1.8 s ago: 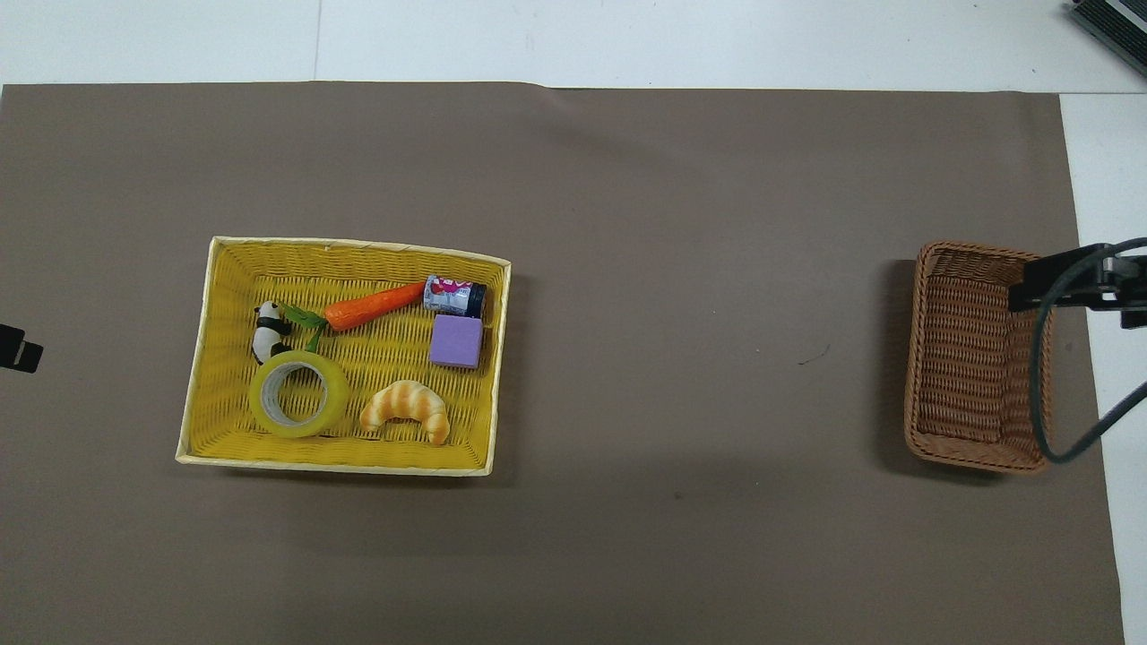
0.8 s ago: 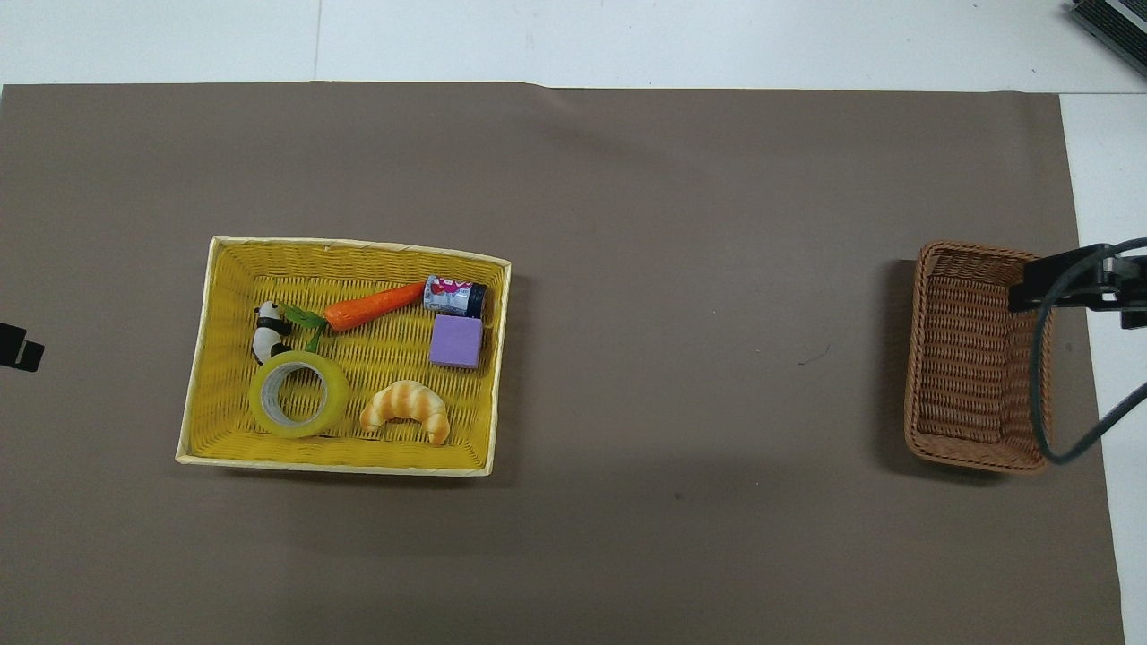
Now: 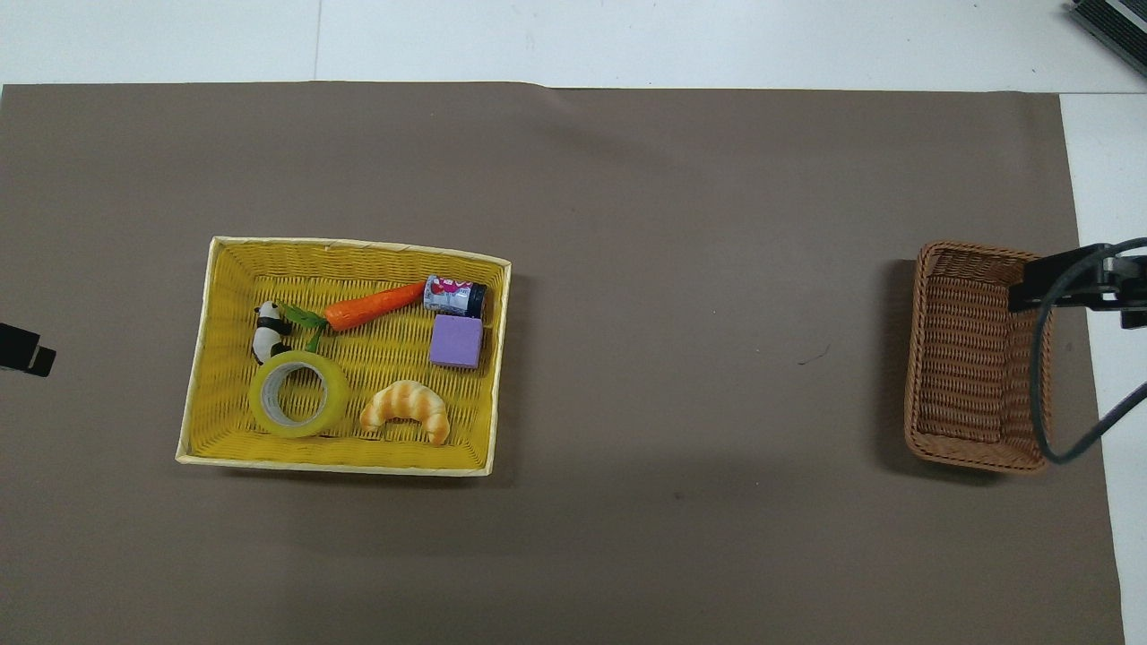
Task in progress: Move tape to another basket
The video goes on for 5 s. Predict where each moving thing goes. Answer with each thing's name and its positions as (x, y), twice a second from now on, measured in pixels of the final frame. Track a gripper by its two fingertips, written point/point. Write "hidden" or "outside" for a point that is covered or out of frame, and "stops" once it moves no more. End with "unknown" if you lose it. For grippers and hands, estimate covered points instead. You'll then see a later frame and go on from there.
yellow tape roll: (298, 394) (298, 394) (298, 394) (298, 394) (298, 394) (298, 394) (304, 400) (292, 388) (285, 364) (334, 357) (466, 376)
robot's left gripper: (39, 362)/outside (80, 362)/outside (127, 367)/(32, 351) (195, 370)/(109, 354) (252, 387)/(177, 374) (299, 398)/(235, 388) (289, 400)/(269, 397) (271, 390)/(255, 388) (249, 359)/(232, 357) (314, 361)/(295, 362) (440, 386)/(422, 390)
robot's right gripper: (1123, 316)/(1017, 300) (1123, 316)/(1017, 300) (1123, 316)/(1017, 300) (1123, 316)/(1017, 300) (1123, 316)/(1017, 300) (1123, 316)/(1017, 300) (1123, 316)/(1017, 300) (1123, 316)/(1017, 300) (1123, 316)/(1017, 300) (1069, 317)/(965, 309) (911, 307)/(825, 305)

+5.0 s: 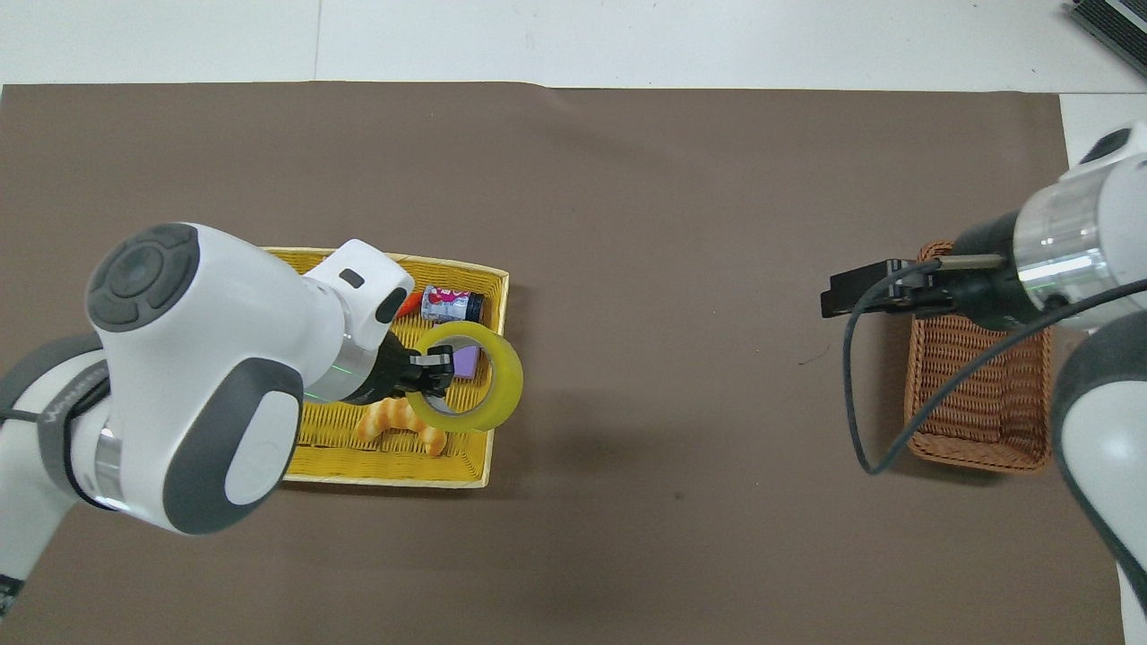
yellow tape roll: (464, 376) (579, 380) (656, 394) (678, 392) (694, 387) (704, 381) (757, 371) (881, 353) (961, 333) (970, 330) (982, 338)
robot's left gripper: (438, 386)/(420, 389) (557, 386)/(539, 391) (634, 400)/(617, 404) (652, 389)/(635, 394) (675, 396)/(657, 401) (696, 367)/(637, 390) (621, 311)/(569, 368) (473, 274)/(415, 323) (299, 269)/(226, 289) (174, 302)/(85, 303) (127, 321)/(24, 316)
robot's right gripper: (913, 307)/(827, 305) (761, 346)/(692, 339) (716, 364)/(660, 365) (728, 362)/(678, 371) (703, 378)/(683, 381) (704, 374)/(704, 374) (732, 373)/(732, 373) (876, 352)/(876, 352) (960, 329)/(960, 329) (959, 333)/(959, 333) (965, 340)/(965, 340)

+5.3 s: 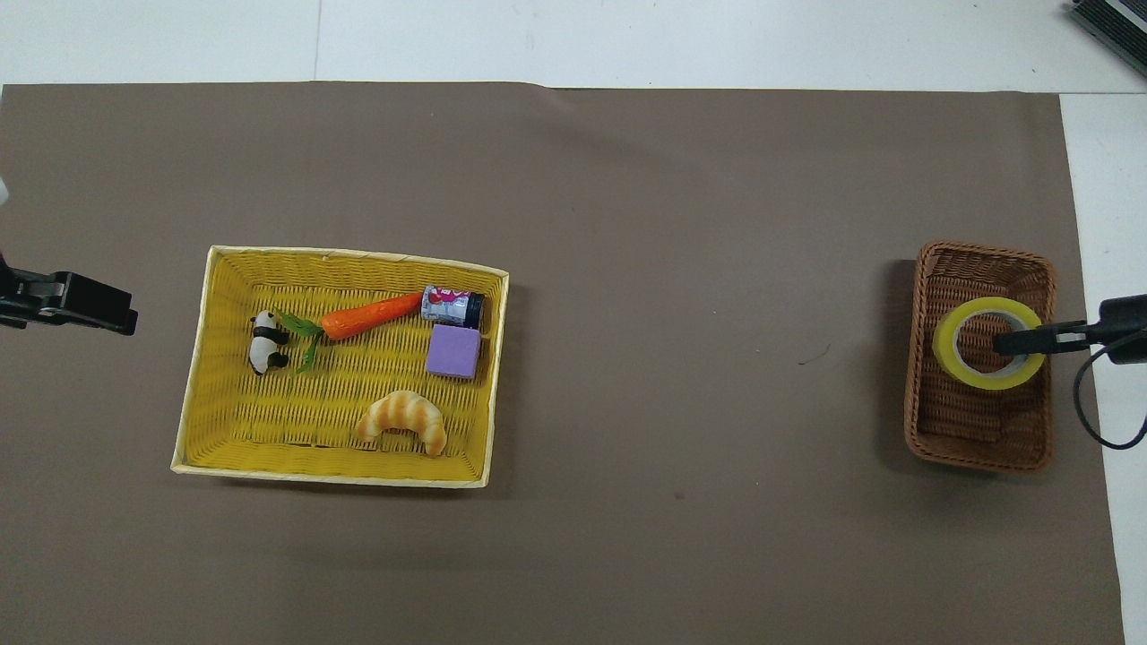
robot's left gripper: (125, 322)/(23, 317) (126, 319)/(24, 314) (93, 323)/outside (95, 342)/outside stops
robot's right gripper: (977, 346)/(977, 346) (974, 360)/(974, 360) (979, 361)/(979, 361) (983, 348)/(965, 359) (1020, 270)/(979, 278) (1038, 223)/(965, 223) (1051, 279)/(957, 264) (1129, 344)/(1025, 325) (1128, 339)/(1025, 320) (1139, 331)/(1033, 319) (1137, 333)/(1030, 320)

